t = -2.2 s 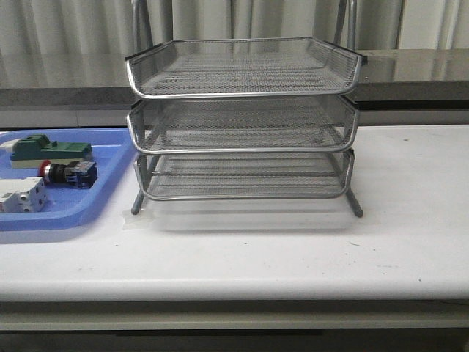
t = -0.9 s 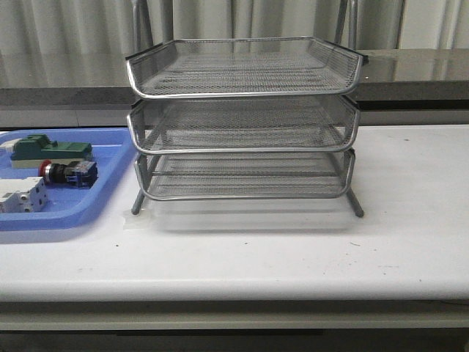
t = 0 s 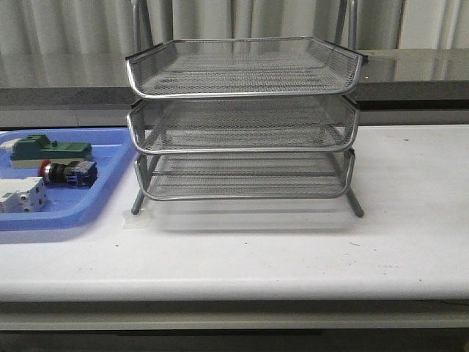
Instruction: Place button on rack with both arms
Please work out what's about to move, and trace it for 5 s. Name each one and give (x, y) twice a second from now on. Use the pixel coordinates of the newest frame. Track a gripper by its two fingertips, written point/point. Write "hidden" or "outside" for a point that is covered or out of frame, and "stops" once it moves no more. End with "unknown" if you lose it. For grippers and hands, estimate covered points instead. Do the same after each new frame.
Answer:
silver wire mesh tray: (243, 123) (243, 123) (243, 123) (243, 123) (243, 123) (243, 123) (243, 126) (245, 147) (246, 151) (246, 155) (246, 158)
robot's right gripper: outside outside (419, 89)/(439, 116) (361, 117)/(376, 139) (336, 130)/(350, 150) (324, 145)/(330, 154) (324, 155)/(330, 164) (349, 198)/(356, 208) (368, 209)/(385, 232) (398, 188)/(434, 221) outside

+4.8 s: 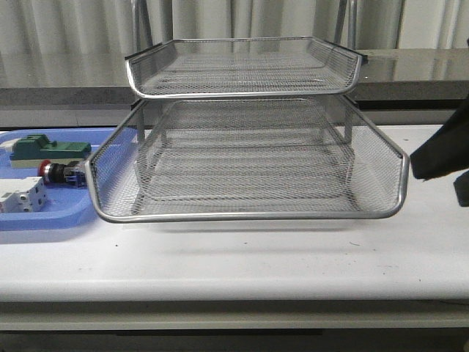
robot's right gripper: (423, 173)/(464, 201) outside outside outside outside outside outside stops

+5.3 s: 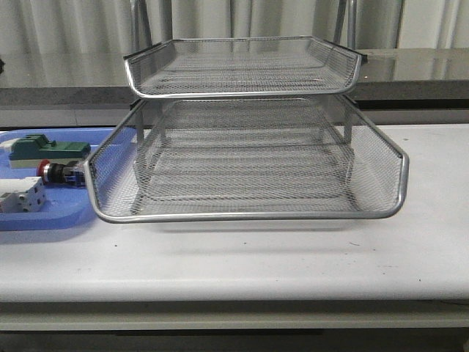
red push button switch: (68, 173) (68, 173) (68, 173) (67, 173) (67, 174) (66, 173) (55, 142) (41, 72) (74, 43) (172, 75) (218, 105)
robot's left gripper: outside (49, 94)/(63, 113) (66, 145)/(73, 165) (71, 160)/(78, 180) (74, 173)/(80, 193) (77, 177)/(80, 189) (63, 148)/(66, 158) (45, 65)/(51, 74) (66, 26)/(71, 36) (197, 56)/(204, 66) (245, 121)/(254, 135)

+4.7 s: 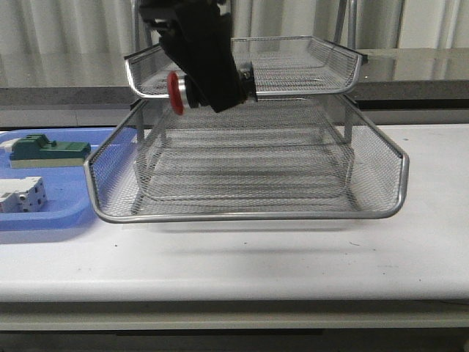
red push button switch: (212, 88) (223, 116) (234, 145) (236, 150) stops
robot's left gripper: (232, 86)/(241, 98) (245, 126)/(256, 143) (244, 124)/(257, 144) (200, 51)/(218, 64) outside outside outside outside outside outside outside

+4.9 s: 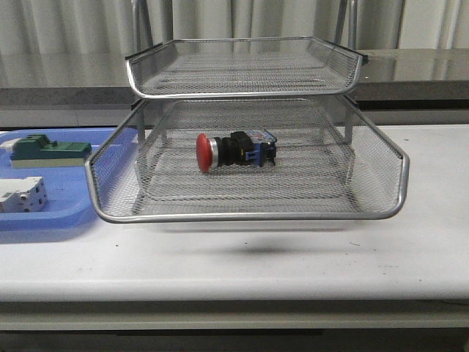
red push button switch: (236, 150) (236, 150) (236, 150) (236, 150) (236, 139) (236, 126) (236, 117) stops
silver wire mesh tray: (246, 158) (246, 158) (246, 158) (246, 158) (245, 147) (244, 135) (243, 127) stops
robot's right gripper: outside outside (362, 159)/(362, 159) (296, 256)/(296, 255) (290, 260)/(290, 260) (274, 195)/(274, 195) (275, 205)/(275, 205) (362, 125)/(362, 124) outside outside outside

